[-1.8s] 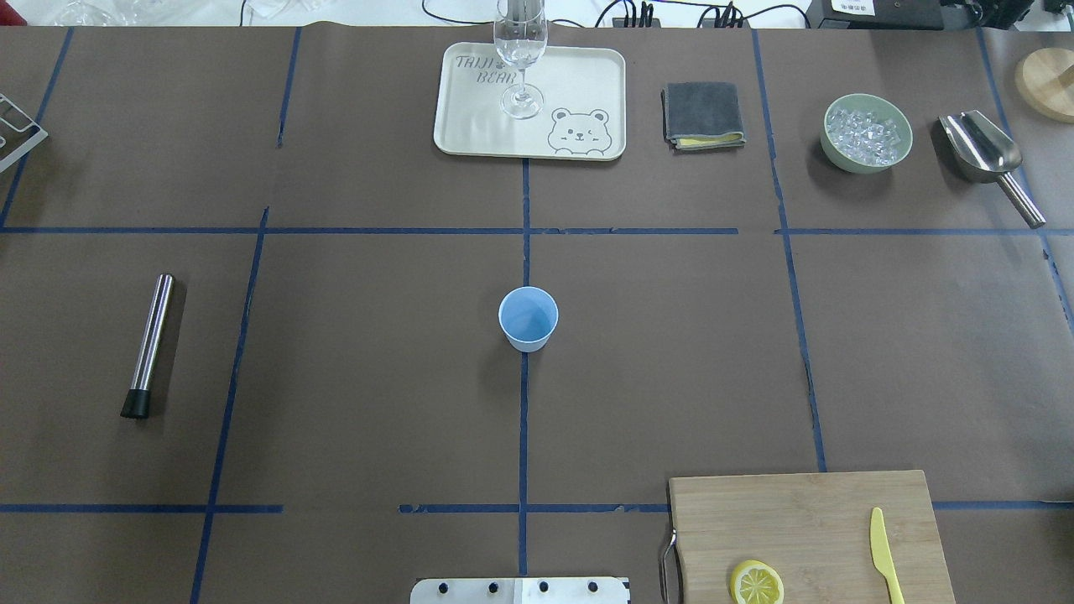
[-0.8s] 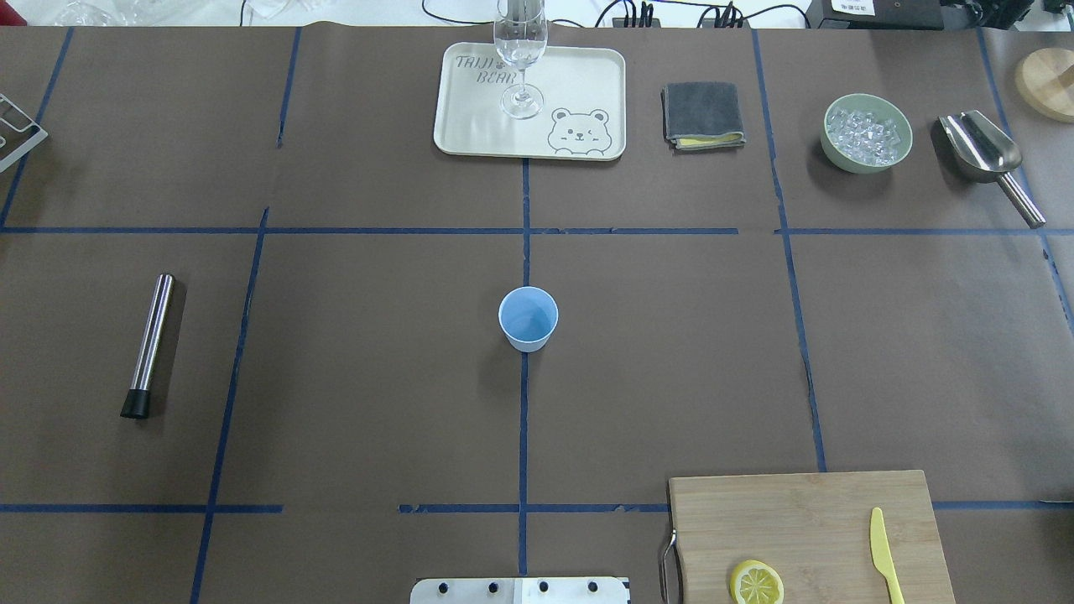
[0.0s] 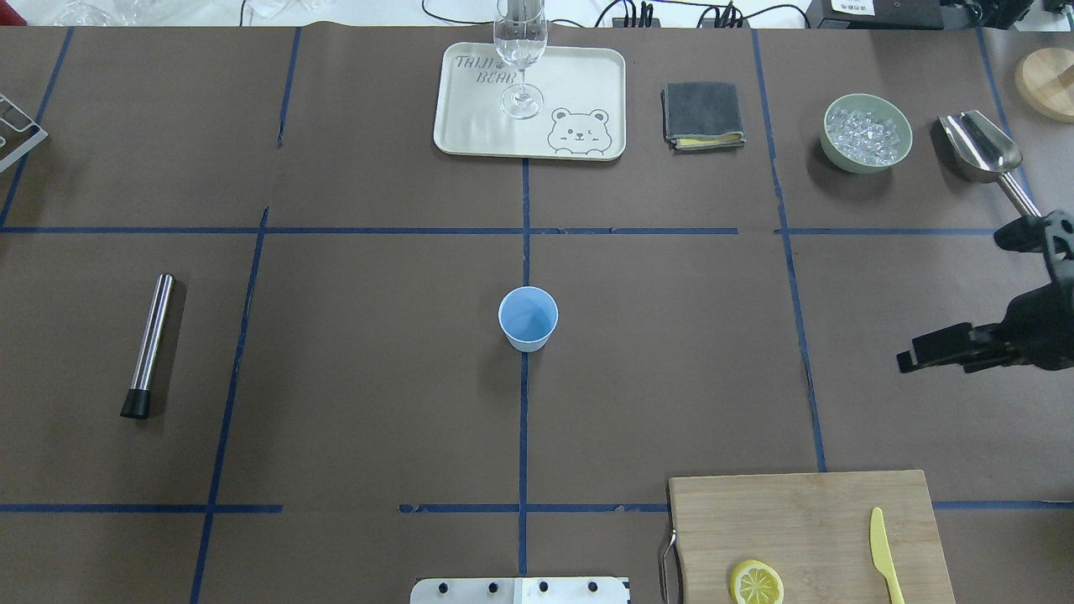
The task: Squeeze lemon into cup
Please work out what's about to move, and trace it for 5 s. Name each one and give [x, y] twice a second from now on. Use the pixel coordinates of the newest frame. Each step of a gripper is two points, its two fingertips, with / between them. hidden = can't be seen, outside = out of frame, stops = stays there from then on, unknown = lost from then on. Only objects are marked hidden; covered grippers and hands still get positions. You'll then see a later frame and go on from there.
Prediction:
lemon slice: [759, 586] [759, 586] [759, 586] [759, 586] [759, 586] [759, 586] [758, 585] [754, 582] [756, 571] [758, 558] [704, 505]
robot's right gripper: [886, 376]/[947, 376] [772, 502]/[840, 501] [750, 578]/[822, 577] [721, 586]/[790, 586] [724, 581]/[791, 582] [728, 580]/[786, 581] [729, 580]/[783, 581] [735, 578]/[772, 579] [743, 571]/[777, 572] [740, 550]/[771, 552] [655, 467]/[686, 474]

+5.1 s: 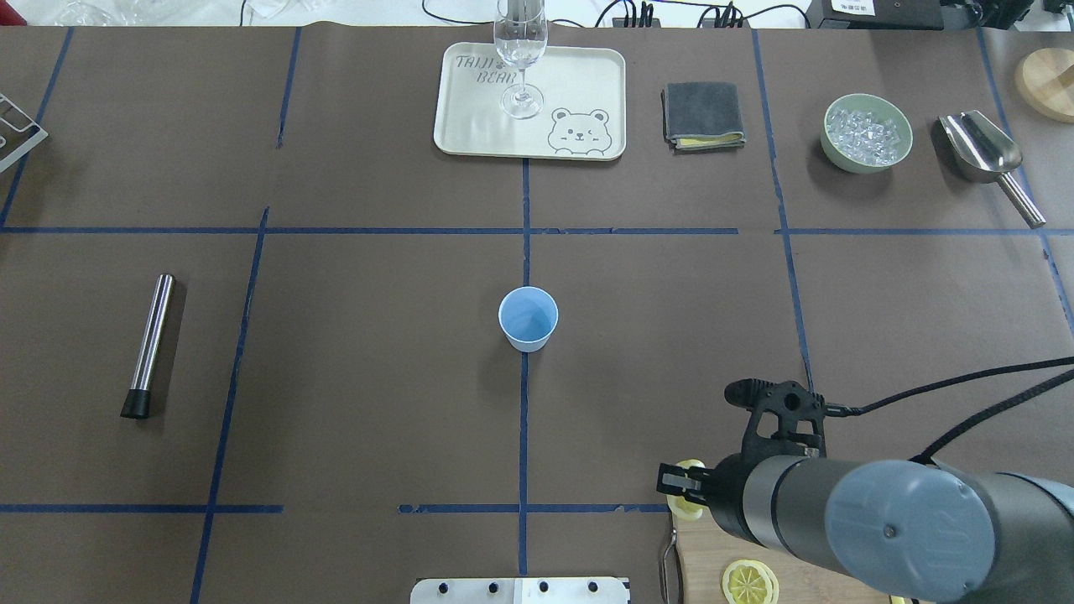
lemon slice: [688, 490] [558, 360] [529, 319] stops
robot's left gripper: outside outside outside outside outside outside [18, 261]/[79, 268] [96, 305]/[153, 306] [120, 322]/[170, 325] [134, 332]/[176, 335] [157, 333]/[176, 335]
robot's right gripper: [633, 444]/[663, 452] [536, 343]/[565, 355] [515, 304]/[542, 318] [515, 301]/[548, 316] [507, 297]/[555, 320] [532, 260]/[593, 294] [667, 257]/[731, 285] [699, 267]/[764, 293] stops

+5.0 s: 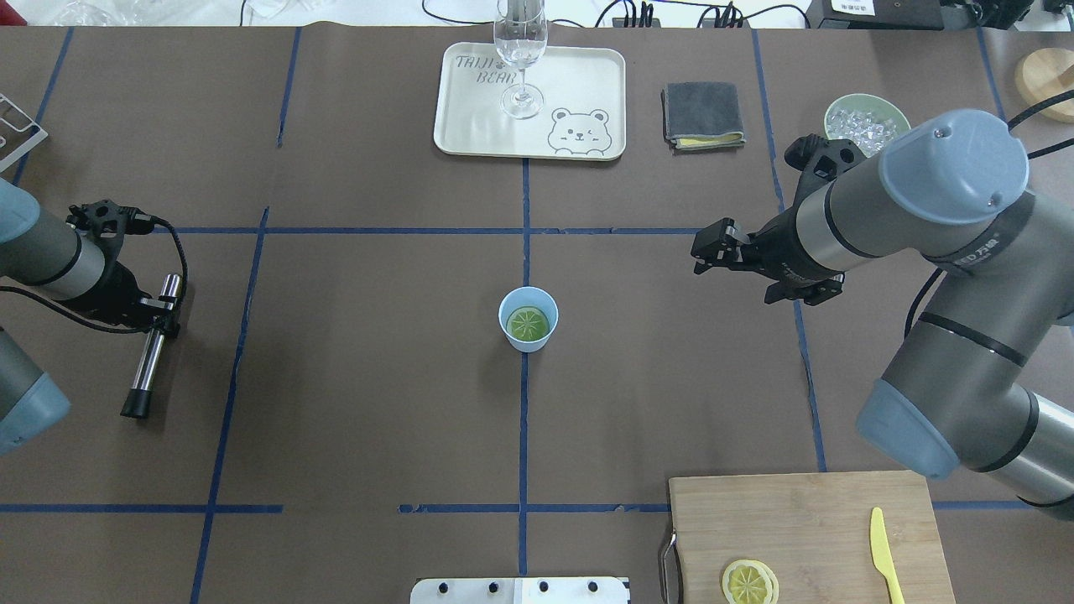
steel muddler with black tip: [153, 346] [168, 337] [241, 279] [324, 214] [408, 198] [500, 196] [511, 209] [513, 224] [518, 230] [522, 242] [527, 256]
robot's left gripper: [155, 333]/[175, 335] [188, 313]/[206, 315] [271, 230]/[290, 236] [352, 184]/[372, 192] [429, 181]/[451, 188] [497, 174]/[520, 181] [525, 189]/[546, 196] [512, 205]/[534, 211] [514, 216]/[536, 222] [516, 224]/[538, 230] [521, 242]/[543, 248]
robot's right gripper: [700, 269]/[764, 295] [699, 268]/[764, 295] [703, 268]/[767, 295] [713, 268]/[777, 294] [723, 266]/[788, 293] [751, 264]/[816, 293] [799, 255]/[867, 279] [815, 252]/[883, 276] stops

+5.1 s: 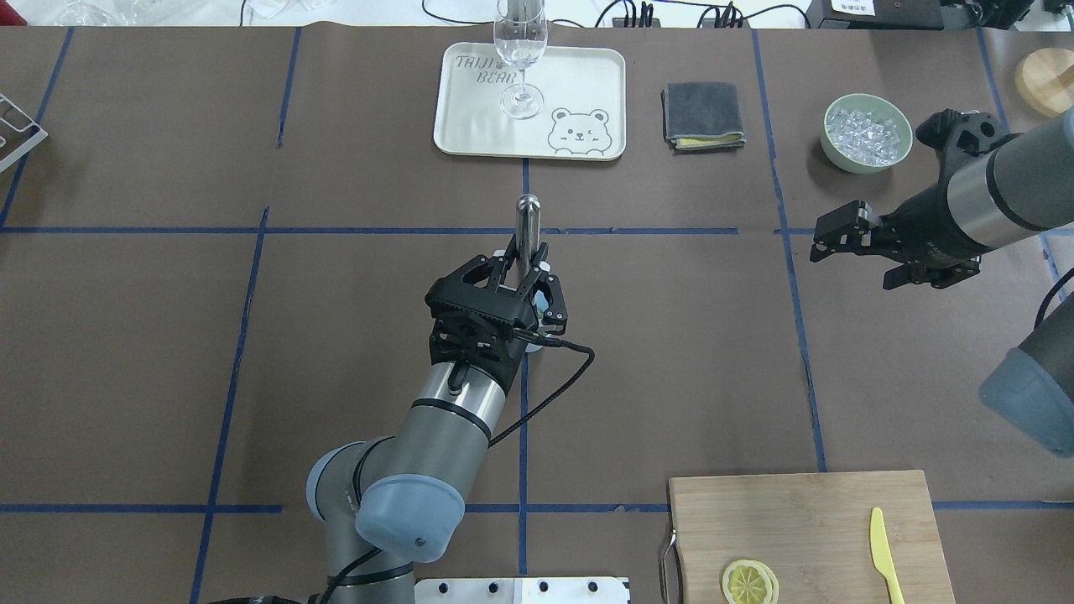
steel muddler with black tip: [529, 258] [530, 265] [529, 274] [527, 281] [528, 283] [545, 270] [565, 246] [546, 249] [441, 240] [254, 255] [108, 289]
robot's left gripper: [524, 244]/[546, 251] [531, 253]/[553, 259] [524, 265]/[545, 272] [524, 273]/[545, 279] [523, 275]/[544, 281] [556, 248]/[579, 257] [575, 221]/[601, 230] [559, 236]/[582, 247] [448, 215]/[467, 226] [253, 222]/[272, 231] [104, 275]/[124, 279]
robot's right gripper: [814, 256]/[882, 281] [815, 257]/[882, 281] [814, 257]/[882, 281] [814, 256]/[881, 281] [813, 256]/[880, 281] [814, 252]/[881, 278] [817, 250]/[884, 276] [818, 250]/[885, 276] [819, 251]/[887, 277] [835, 253]/[904, 278] [926, 245]/[994, 260]

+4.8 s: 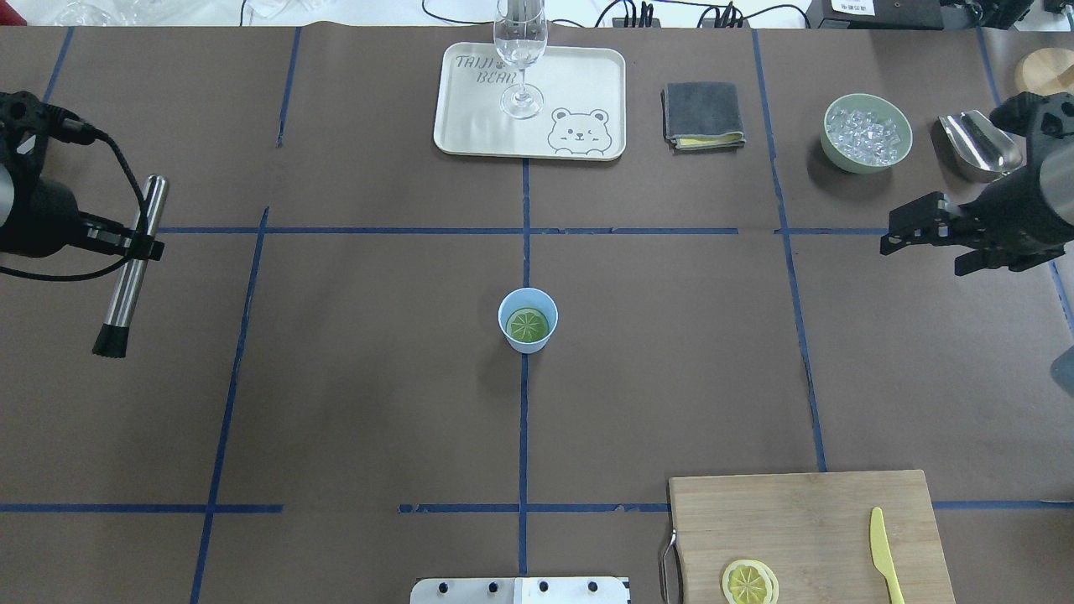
steel muddler with black tip: [133, 267] [76, 318] [81, 327] [111, 334] [124, 340] [127, 344] [134, 344] stops
robot's left gripper: [142, 249]/[161, 255] [74, 307]/[95, 308] [81, 313]/[102, 313] [114, 320]/[134, 320] [125, 330]/[144, 331] [127, 332]/[147, 333] [136, 332]/[155, 333] [135, 332]/[158, 333] [113, 324]/[175, 329] [44, 281]/[108, 294] outside
robot's right gripper: [882, 249]/[951, 268] [989, 251]/[1056, 261] [1016, 266]/outside [1018, 267]/outside [1017, 266]/outside [1018, 267]/outside [1018, 266]/outside [1019, 265]/outside [1022, 263]/outside [1054, 254]/outside outside

